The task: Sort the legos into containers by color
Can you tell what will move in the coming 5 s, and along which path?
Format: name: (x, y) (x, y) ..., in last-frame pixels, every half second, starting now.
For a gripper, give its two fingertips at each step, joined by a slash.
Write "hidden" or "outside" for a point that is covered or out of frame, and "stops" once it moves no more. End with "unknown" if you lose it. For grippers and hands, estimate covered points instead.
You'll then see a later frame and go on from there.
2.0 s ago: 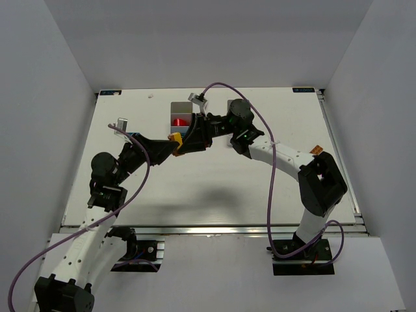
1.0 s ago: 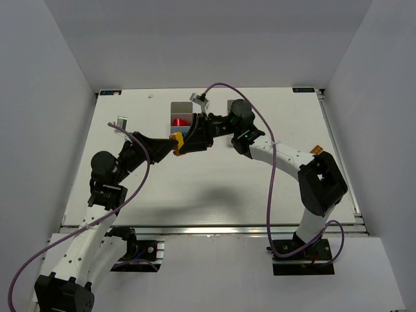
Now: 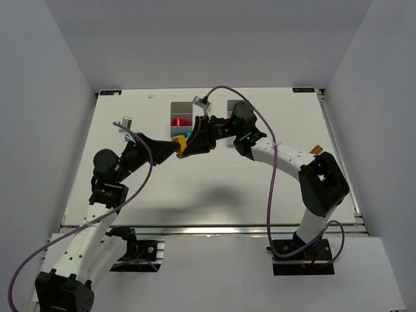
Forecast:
yellow lego brick: (181, 144) (186, 138) (196, 126) (214, 119) (233, 120) hidden (239, 122) hidden (239, 122) stops
brown lego plate: (177, 148) (174, 145) (171, 142) (168, 141) (166, 143) stops
robot's left gripper: (176, 142)/(179, 143) (173, 140)/(175, 140) (170, 137)/(173, 137) (165, 139)/(169, 138) (164, 139)/(168, 138) (164, 139)/(168, 138) (167, 141)/(170, 139) stops
robot's right gripper: (182, 152)/(180, 150) (186, 147)/(185, 144) (189, 137)/(191, 134) (234, 119)/(237, 112) (240, 120)/(242, 113) (239, 123)/(242, 109) (222, 124)/(229, 112) (188, 142)/(198, 132) (174, 146)/(184, 139) (168, 151)/(176, 145) (168, 153)/(172, 150)

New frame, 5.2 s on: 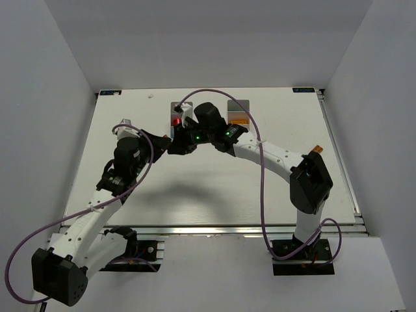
brown lego plate: (168, 144) (173, 140) (215, 122) (231, 128) (235, 131) (236, 133) hidden hidden hidden hidden hidden
teal lego brick: (133, 137) hidden (133, 137) (133, 137) (133, 137) (133, 137) (133, 137) (133, 137) (133, 137) (134, 137) (157, 134)
robot's left gripper: (166, 143)/(170, 139) (157, 142)/(166, 133) (147, 144)/(159, 132) (142, 150)/(155, 137) (140, 152)/(154, 139) (141, 152)/(154, 139) (135, 155)/(140, 147) (128, 150)/(136, 133) (128, 144)/(135, 129) (130, 142)/(133, 135) (144, 133)/(149, 128)
robot's right gripper: (168, 151)/(170, 150) (175, 147)/(177, 146) (214, 130)/(215, 128) (240, 132)/(240, 129) (243, 134)/(243, 131) (243, 137)/(243, 128) (240, 126)/(247, 108) (236, 145)/(240, 136) (237, 150)/(241, 140) (238, 149)/(243, 139) (240, 148)/(245, 138)

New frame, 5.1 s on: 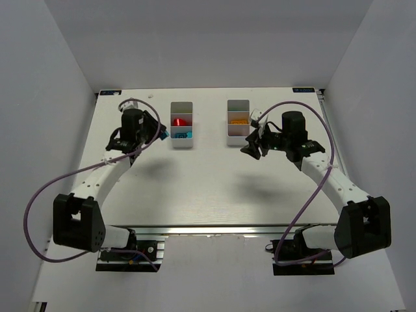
teal lego brick: (162, 133) hidden hidden hidden hidden hidden hidden (182, 131) stops
robot's left gripper: (157, 131)/(163, 127) (176, 126)/(183, 123) (175, 120)/(182, 118) (175, 126)/(182, 124) (172, 128)/(183, 125) (171, 126)/(182, 124) (171, 120)/(182, 117) (174, 122)/(174, 122) (170, 131)/(170, 131) stops
robot's right gripper: (240, 149)/(245, 139) (242, 152)/(247, 142) (242, 155)/(248, 145) (243, 156)/(248, 145) (243, 155)/(248, 145) stops

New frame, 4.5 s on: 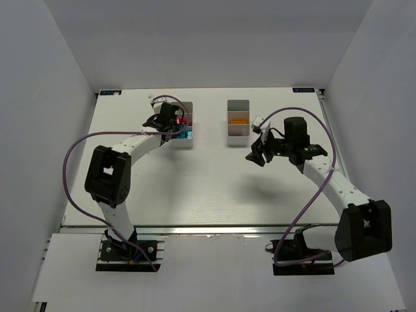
brown lego plate: hidden hidden hidden hidden hidden (316, 151) (316, 151) (316, 151) (317, 152) (315, 149) (294, 134)
robot's left gripper: (173, 132)/(173, 132) (173, 129)/(173, 129) (177, 135)/(177, 135) (179, 136)/(179, 136) (171, 140)/(182, 135) (149, 148)/(167, 138) (148, 152)/(165, 141) (146, 152)/(164, 141) (145, 152)/(162, 142) (145, 151)/(162, 141) (142, 150)/(160, 139)
robot's right gripper: (246, 157)/(251, 146) (246, 157)/(251, 146) (246, 157)/(251, 146) (246, 157)/(251, 146) (251, 155)/(260, 143) (295, 146)/(315, 150) (312, 145)/(330, 151) (312, 148)/(327, 155) (316, 150)/(325, 155) (314, 148)/(320, 150) (295, 133)/(301, 134)

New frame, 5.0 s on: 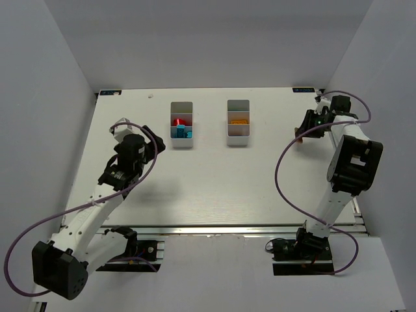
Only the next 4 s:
brown lego plate: (298, 135) (251, 121) (239, 124) (236, 128) (236, 133) stops
robot's left gripper: (142, 150)/(160, 139) (141, 148)/(159, 137) (137, 148)/(154, 136) (137, 148)/(154, 136) (136, 149)/(153, 137) (136, 147)/(153, 136) (163, 126)/(181, 122) (167, 126)/(184, 124) (162, 130)/(179, 127)
robot's right gripper: (296, 134)/(302, 135) (250, 122)/(252, 117) (238, 129)/(239, 123) (238, 129)/(239, 123) (238, 138)/(241, 120) (243, 115)/(256, 99) (269, 110)/(288, 104) (279, 118)/(300, 116) (278, 121)/(299, 117)

